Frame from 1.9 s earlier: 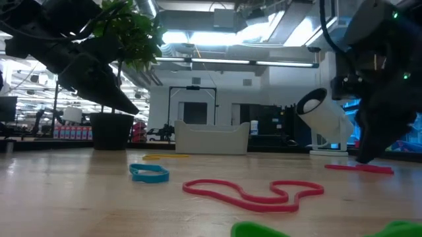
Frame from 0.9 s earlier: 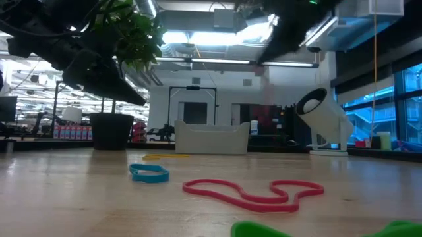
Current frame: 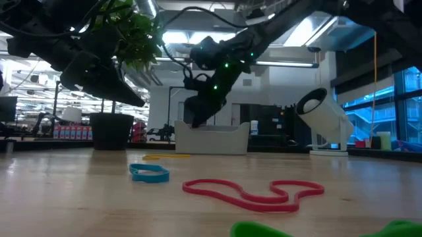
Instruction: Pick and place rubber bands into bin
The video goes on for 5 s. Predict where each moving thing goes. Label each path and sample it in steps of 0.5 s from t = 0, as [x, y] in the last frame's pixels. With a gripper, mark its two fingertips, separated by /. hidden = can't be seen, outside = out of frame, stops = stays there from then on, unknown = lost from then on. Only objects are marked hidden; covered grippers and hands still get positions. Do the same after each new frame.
robot's left gripper: [144, 104]/[144, 104] [143, 105]/[143, 105] [143, 104]/[143, 104] [161, 113]/[161, 113] [156, 145]/[157, 148] [153, 163]/[154, 163] [187, 128]/[187, 128] [220, 83]/[220, 83] [172, 123]/[174, 123] [172, 136]/[176, 137] [187, 130]/[191, 130]
robot's right gripper: [193, 125]/[194, 125] [199, 124]/[203, 123] [224, 98]/[225, 98] [288, 120]/[288, 120] [303, 122]/[303, 122] stops

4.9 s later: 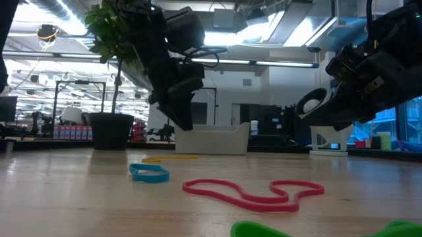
yellow rubber band: [169, 159] [169, 159] [191, 131] [213, 104] [231, 82] hidden hidden hidden hidden hidden hidden
robot's left gripper: [187, 130]/[191, 131] [189, 157]/[192, 158] [190, 159]/[190, 159] [210, 107]/[210, 107] [228, 60]/[228, 60] [229, 100]/[229, 100] [225, 138]/[226, 139] [216, 111]/[222, 111] [199, 106]/[201, 108] [143, 134]/[143, 134] [140, 99]/[140, 99]
robot's right gripper: [304, 122]/[303, 122] [304, 123]/[304, 123] [304, 123]/[303, 123] [304, 123]/[304, 123] [304, 123]/[304, 123] [304, 124]/[304, 124] [304, 124]/[304, 124] [305, 125]/[304, 125] [305, 125]/[304, 125] [289, 115]/[289, 116] [213, 94]/[215, 97]

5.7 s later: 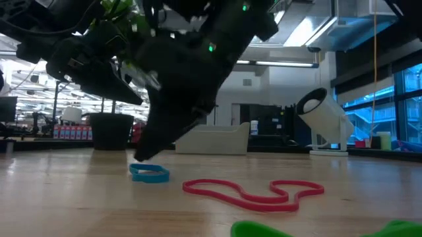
blue rubber band: [149, 173] [187, 150] [226, 127] [238, 105] [230, 128] hidden hidden hidden hidden hidden hidden
robot's left gripper: [141, 102]/[141, 102] [142, 101]/[142, 101] [142, 100]/[142, 100] [144, 98]/[144, 98] [144, 98]/[144, 98] [146, 99]/[146, 99] [146, 99]/[146, 99] [151, 91]/[151, 91] [193, 102]/[193, 102] [220, 132]/[218, 131] [223, 172]/[214, 174]
robot's right gripper: [139, 158]/[146, 156] [164, 169]/[164, 169] [231, 119]/[231, 119] [239, 91]/[239, 91] [232, 120]/[232, 120] [230, 126]/[233, 125] [242, 116]/[244, 116] [284, 97]/[284, 97] [311, 113]/[311, 113] [316, 127]/[315, 127] [313, 124]/[313, 124]

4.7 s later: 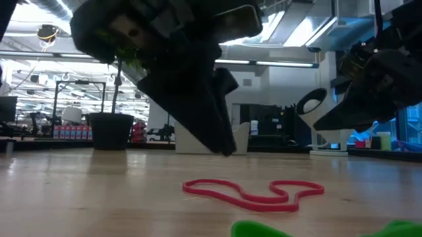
red rubber band: [254, 195] [258, 186] [254, 183] [248, 181] [251, 182] [252, 182] [254, 182] [232, 147] [198, 113] hidden hidden
robot's left gripper: [227, 148]/[221, 148] [225, 183]/[217, 186] [214, 179]/[214, 179] [206, 143]/[206, 143] [212, 71]/[212, 71] [203, 147]/[199, 148] [202, 188]/[201, 189] [212, 96]/[212, 96] [200, 78]/[200, 78] [201, 114]/[201, 114] [197, 141]/[197, 143]

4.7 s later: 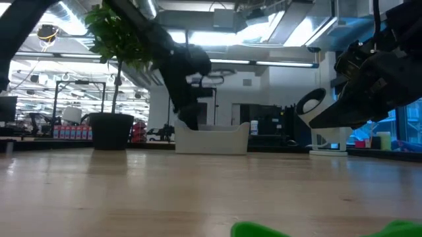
green rubber band: [330, 232] [330, 232] [330, 232] [330, 232] [330, 232] [330, 232] [336, 230] [342, 227] [325, 145] [275, 105] hidden
robot's left gripper: [198, 134]/[198, 134] [200, 128]/[201, 130] [188, 106]/[190, 104] [147, 120]/[147, 120] [140, 118]/[140, 118] [137, 120]/[137, 120] [137, 115]/[137, 115] [140, 110]/[140, 110] [141, 109]/[141, 108] [145, 104]/[144, 104] [141, 88]/[141, 88]
robot's right gripper: [311, 125]/[311, 126] [311, 127]/[311, 127] [311, 127]/[311, 127] [312, 130]/[312, 130] [295, 108]/[295, 108] [286, 124]/[282, 125] [381, 172]/[337, 172] outside [353, 148]/[352, 148] [291, 97]/[291, 97] [234, 95]/[234, 95]

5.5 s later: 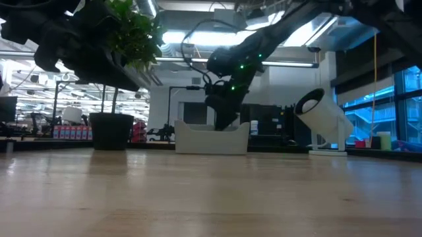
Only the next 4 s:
robot's left gripper: [138, 88]/[138, 88] [137, 90]/[137, 90] [139, 88]/[139, 88] [151, 73]/[151, 73] [149, 82]/[149, 82] [119, 60]/[119, 59] [107, 52]/[107, 51] stops
robot's right gripper: [215, 131]/[217, 131] [221, 122]/[225, 122] [244, 111]/[245, 111] [268, 120]/[269, 121] [279, 132]/[279, 132] [275, 128]/[275, 128] [277, 129]/[277, 129] [285, 136]/[285, 136] [305, 155]/[305, 155]

